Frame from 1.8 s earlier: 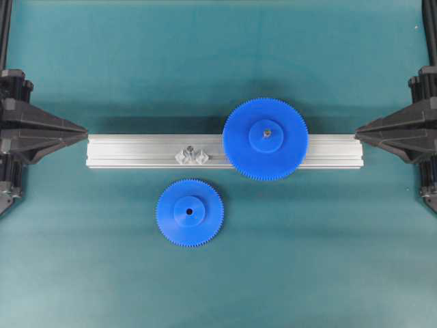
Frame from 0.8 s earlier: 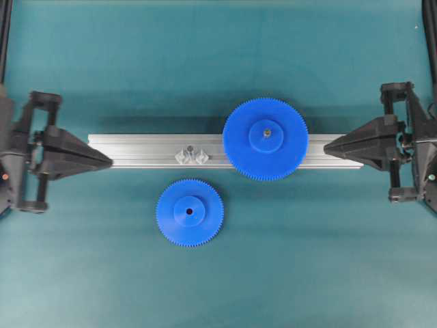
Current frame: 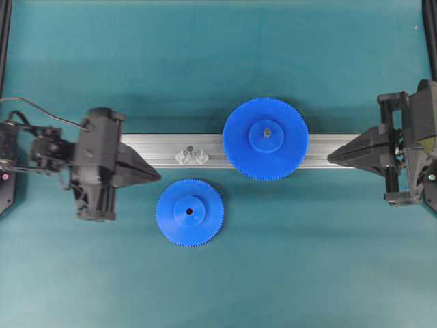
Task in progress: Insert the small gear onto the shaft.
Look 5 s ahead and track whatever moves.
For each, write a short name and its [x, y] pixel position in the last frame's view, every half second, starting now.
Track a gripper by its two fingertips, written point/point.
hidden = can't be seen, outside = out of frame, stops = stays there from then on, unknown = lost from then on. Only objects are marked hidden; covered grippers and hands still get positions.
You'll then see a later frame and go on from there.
robot's left gripper: [156, 178]/[155, 180] [169, 184]/[169, 186] [177, 194]/[177, 196] [180, 202]/[179, 204] [192, 207]/[192, 209] [191, 211]/[190, 213] [189, 212]/[189, 214] [193, 211]/[193, 216] [195, 192]/[189, 237] stops
robot's right gripper: [330, 159]/[330, 158] [333, 162]/[333, 161] [333, 162]/[333, 161] [334, 161]/[334, 159] [335, 161]/[335, 160] [335, 161]/[335, 160] [338, 160]/[338, 159] stops

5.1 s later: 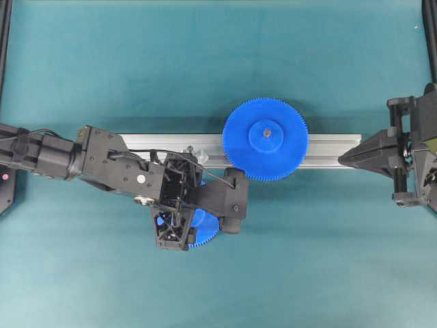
small blue gear: [190, 213] [190, 213] [190, 213] [190, 213] [190, 213] [187, 211] [186, 208] [181, 197] [180, 181] [185, 166] [190, 157]
robot's left gripper: [194, 189]/[189, 233] [196, 190]/[191, 234] [196, 191]/[191, 234] [195, 193]/[190, 232] [193, 195]/[189, 229] [193, 195]/[189, 229] [195, 189]/[191, 225] [187, 175]/[184, 213] [180, 155]/[178, 194] [191, 140]/[189, 181] [192, 129]/[191, 169]

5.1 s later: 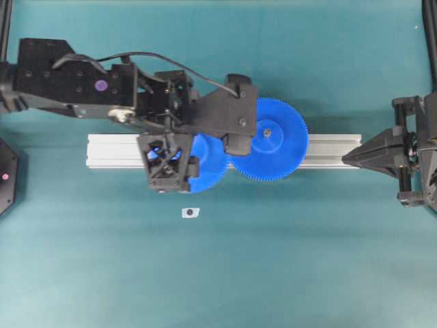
robot's left gripper: [196, 129]/[195, 169] [196, 133]/[196, 171] [197, 136]/[196, 174] [197, 139]/[197, 175] [196, 138]/[195, 174] [193, 135]/[193, 170] [192, 127]/[192, 162] [191, 124]/[190, 159] [192, 123]/[189, 158] [192, 123]/[190, 158] [195, 128]/[191, 162]
robot's right gripper: [345, 161]/[345, 159] [345, 161]/[345, 159] [346, 160]/[346, 158] [347, 159]/[347, 158] [347, 159]/[347, 158] [347, 159]/[347, 157] [347, 155]/[347, 153] [347, 152]/[347, 150] stops

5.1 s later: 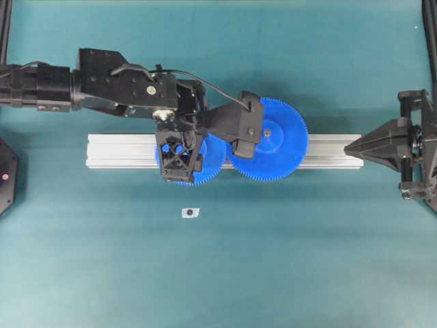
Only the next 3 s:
robot's left gripper: [195, 128]/[191, 162] [197, 127]/[192, 161] [188, 124]/[184, 164] [198, 118]/[193, 160] [200, 112]/[197, 157] [192, 100]/[190, 149] [186, 103]/[183, 151]

